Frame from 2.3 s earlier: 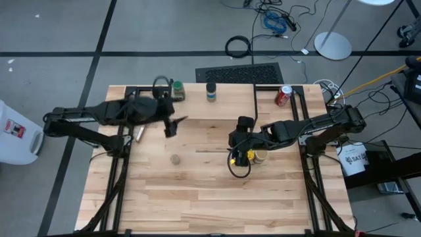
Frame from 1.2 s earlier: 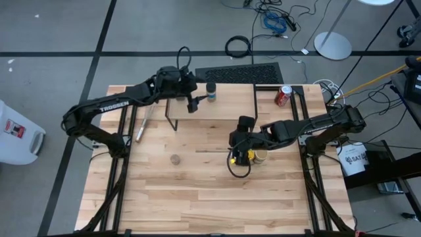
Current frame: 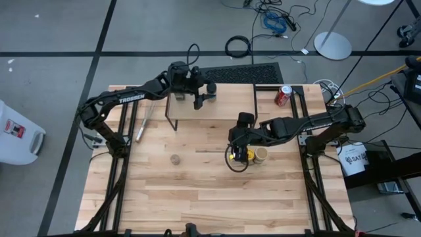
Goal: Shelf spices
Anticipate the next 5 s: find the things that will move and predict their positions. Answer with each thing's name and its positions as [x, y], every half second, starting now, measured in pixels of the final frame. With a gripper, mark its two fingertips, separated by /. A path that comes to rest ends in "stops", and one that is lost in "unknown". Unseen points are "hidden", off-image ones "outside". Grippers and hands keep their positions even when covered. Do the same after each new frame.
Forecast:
black-capped spice bottle: [211, 92] [211, 92] [209, 100] [202, 113] [191, 138] [191, 149] [187, 150] [185, 152] [185, 155] stops
robot's left gripper: [213, 84]/[215, 95] [213, 84]/[214, 93] [212, 87]/[213, 95] [205, 105]/[206, 113] [196, 129]/[196, 138] [194, 141]/[196, 150] [189, 143]/[192, 152] [187, 146]/[190, 155] [188, 149]/[191, 157] [188, 152]/[191, 161] [187, 151]/[190, 162]

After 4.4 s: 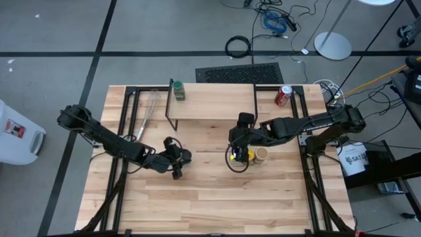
robot's left gripper: [188, 152]/[191, 161] [187, 151]/[190, 162] [187, 149]/[190, 160] [176, 117]/[182, 129] [169, 89]/[175, 101] [166, 79]/[173, 90] [171, 80]/[176, 91] [176, 79]/[182, 93] [180, 83]/[184, 95] [180, 84]/[183, 93] [181, 87]/[184, 95]

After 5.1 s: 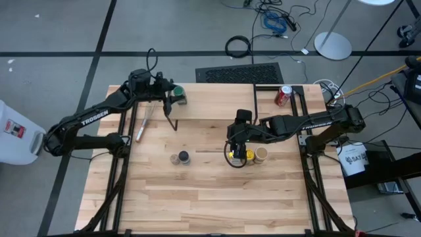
green-capped spice jar: [180, 95] [186, 115] [189, 135] [195, 152] [202, 164] [204, 171] [203, 175] [204, 168] [204, 162] stops
robot's left gripper: [181, 88]/[184, 96] [188, 106]/[188, 115] [192, 128]/[191, 137] [199, 144]/[198, 154] [206, 156]/[206, 166] [209, 165]/[209, 174] [206, 170]/[207, 179] [207, 163]/[208, 172] [207, 155]/[208, 164] [206, 153]/[207, 162] [206, 152]/[207, 162]
robot's right gripper: [226, 140]/[228, 127] [226, 142]/[228, 130] [233, 144]/[235, 131] [235, 146]/[237, 133] [237, 147]/[239, 134] stops

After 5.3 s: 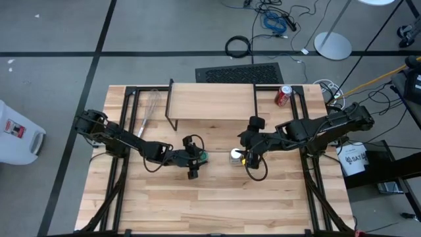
robot's left gripper: [205, 151]/[207, 162] [208, 153]/[209, 164] [203, 144]/[204, 156] [194, 134]/[197, 146] [192, 135]/[195, 147] [190, 141]/[192, 153] [186, 142]/[188, 153] [182, 144]/[184, 155] stops
robot's right gripper: [236, 150]/[238, 137] [235, 150]/[237, 137] [235, 151]/[237, 138] [232, 156]/[233, 143] [231, 162]/[231, 149] [232, 164]/[232, 151] [226, 164]/[226, 158] [215, 161]/[215, 159] [210, 160]/[210, 160] stops

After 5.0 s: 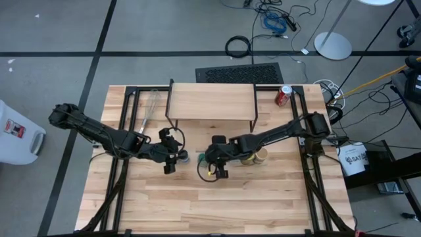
robot's left gripper: [183, 145]/[185, 156] [183, 145]/[185, 156] [183, 146]/[185, 157] [184, 146]/[186, 157] [185, 145]/[186, 157] [187, 150]/[187, 162] [186, 154]/[185, 166] [179, 154]/[180, 166] [183, 159]/[185, 171] [174, 167]/[176, 179] [173, 172]/[177, 183]
robot's right gripper: [210, 160]/[210, 160] [205, 157]/[205, 157] [206, 160]/[206, 160] [204, 159]/[204, 159] [218, 157]/[218, 157] [248, 155]/[248, 155] [251, 162]/[251, 162] [252, 166]/[252, 166] stops

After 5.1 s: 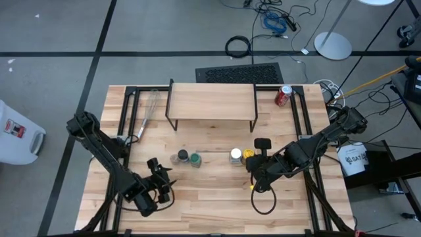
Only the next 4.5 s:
robot's left gripper: [173, 169]/[176, 180] [168, 160]/[172, 171] [168, 151]/[172, 165] [169, 154]/[172, 169] [164, 149]/[167, 164] [168, 151]/[171, 165] [170, 153]/[172, 167] [173, 153]/[174, 166] stops

